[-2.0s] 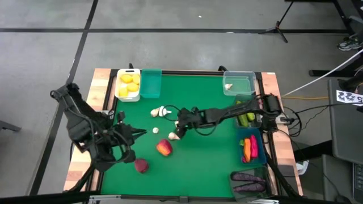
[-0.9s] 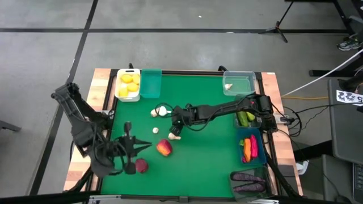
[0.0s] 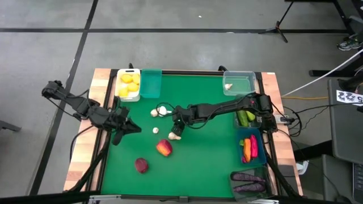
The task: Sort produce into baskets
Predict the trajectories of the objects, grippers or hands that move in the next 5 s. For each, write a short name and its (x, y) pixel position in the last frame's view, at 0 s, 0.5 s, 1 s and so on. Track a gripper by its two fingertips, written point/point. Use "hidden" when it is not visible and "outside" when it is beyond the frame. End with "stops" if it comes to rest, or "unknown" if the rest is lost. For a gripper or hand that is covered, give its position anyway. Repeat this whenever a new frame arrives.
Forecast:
small garlic bulb: hidden hidden hidden hidden hidden hidden (232, 78) (231, 80) (232, 79) hidden (238, 83)
robot's left gripper: (142, 130)/(142, 131) (143, 132)/(142, 138) (144, 131)/(143, 138) (144, 130)/(143, 137) (144, 128)/(143, 135) stops
robot's right gripper: (175, 125)/(180, 119) (174, 124)/(183, 116) (176, 126)/(185, 119) (180, 124)/(184, 121) (200, 108)/(204, 104) (225, 81)/(230, 78) (229, 76)/(235, 75) (228, 78)/(234, 77) (225, 81)/(235, 79) (191, 88)/(196, 80) (175, 105)/(176, 94)

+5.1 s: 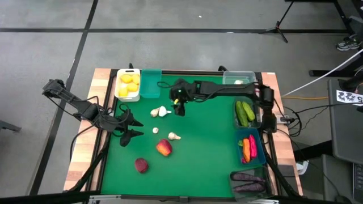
large white garlic bulb: (164, 112) (164, 112) (164, 112) (163, 111) (162, 108) (164, 104) (196, 83) (221, 75) (229, 78) (228, 80) hidden
robot's left gripper: (143, 127)/(143, 134) (144, 120)/(145, 127) (144, 118)/(146, 125) (144, 118)/(146, 124) (146, 120)/(148, 126) (147, 121)/(149, 127) (148, 121)/(150, 127) (147, 121)/(150, 127) (148, 120)/(150, 127) (147, 115)/(151, 122) (156, 143)/(154, 151)
robot's right gripper: (171, 107)/(172, 96) (166, 112)/(167, 103) (166, 114)/(168, 104) (166, 115)/(167, 106) (167, 111)/(167, 108) (169, 107)/(169, 106) (197, 89)/(197, 88) (234, 74)/(235, 73) (240, 83)/(241, 82) (229, 86)/(234, 81) (212, 99)/(214, 92)

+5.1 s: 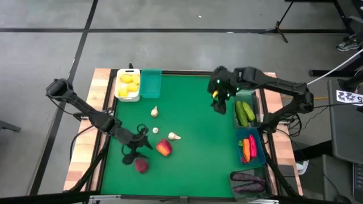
dark red apple: (141, 165) (141, 165) (141, 165) (141, 165) (141, 165) (141, 165) (142, 166) (142, 166) hidden hidden (152, 99)
robot's left gripper: (153, 150)/(149, 158) (144, 158)/(139, 166) (147, 159)/(143, 167) (149, 158)/(145, 168) (151, 157)/(146, 167) (150, 163)/(142, 174) (145, 161)/(138, 172) (145, 159)/(137, 170) (145, 159)/(138, 169) (146, 157)/(142, 165) (151, 119)/(153, 128)
robot's right gripper: (211, 105)/(213, 98) (209, 117)/(210, 108) (209, 116)/(210, 107) (209, 116)/(210, 107) (209, 116)/(210, 107) (209, 116)/(210, 107) (208, 117)/(210, 109) stops

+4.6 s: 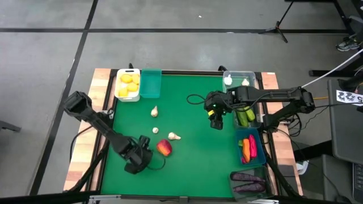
dark red apple: hidden (152, 99) (151, 76) (151, 75) (152, 76) stops
robot's left gripper: (147, 152)/(143, 161) (151, 107)/(154, 116) (148, 72)/(155, 78) (146, 75)/(153, 79) (149, 75)/(155, 80) (149, 77)/(156, 84) (157, 110)/(156, 123) (167, 140)/(159, 151) (169, 142)/(161, 152) stops

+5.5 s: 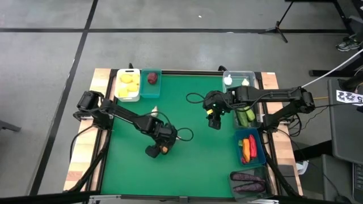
red-yellow apple: (164, 146) (161, 130) (156, 96) (151, 75) (151, 77) (151, 81) (152, 83) (151, 85) (152, 86) (152, 86) (155, 89)
robot's left gripper: (169, 141)/(163, 150) (164, 123)/(162, 135) (154, 89)/(159, 99) (143, 70)/(153, 74) (145, 75)/(155, 79) (147, 78)/(157, 81) (148, 79)/(158, 84) (148, 81)/(157, 86) (150, 82)/(159, 88) (150, 83)/(159, 88) (153, 85)/(162, 91)

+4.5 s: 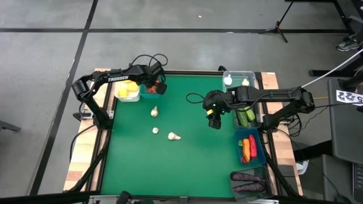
pinkish garlic bulb: (174, 137) (174, 137) (174, 137) (174, 137) (174, 137) (174, 137) (174, 137) (174, 137) (173, 129) (171, 108) (171, 103)
robot's left gripper: (150, 83)/(159, 88) (153, 85)/(162, 91) (153, 83)/(161, 90) (155, 86)/(162, 94) (159, 114)/(161, 125) (171, 123)/(171, 135) (174, 130)/(174, 141) (173, 133)/(173, 142) (174, 133)/(174, 139) (173, 110)/(175, 116) (169, 100)/(170, 107)
robot's right gripper: (207, 118)/(208, 109) (207, 118)/(208, 109) (208, 118)/(209, 110) (208, 118)/(210, 110) (207, 118)/(209, 110) (205, 122)/(206, 114) (201, 123)/(203, 115) (201, 123)/(203, 115) (199, 122)/(201, 115) (191, 113)/(191, 104) (185, 113)/(185, 101)

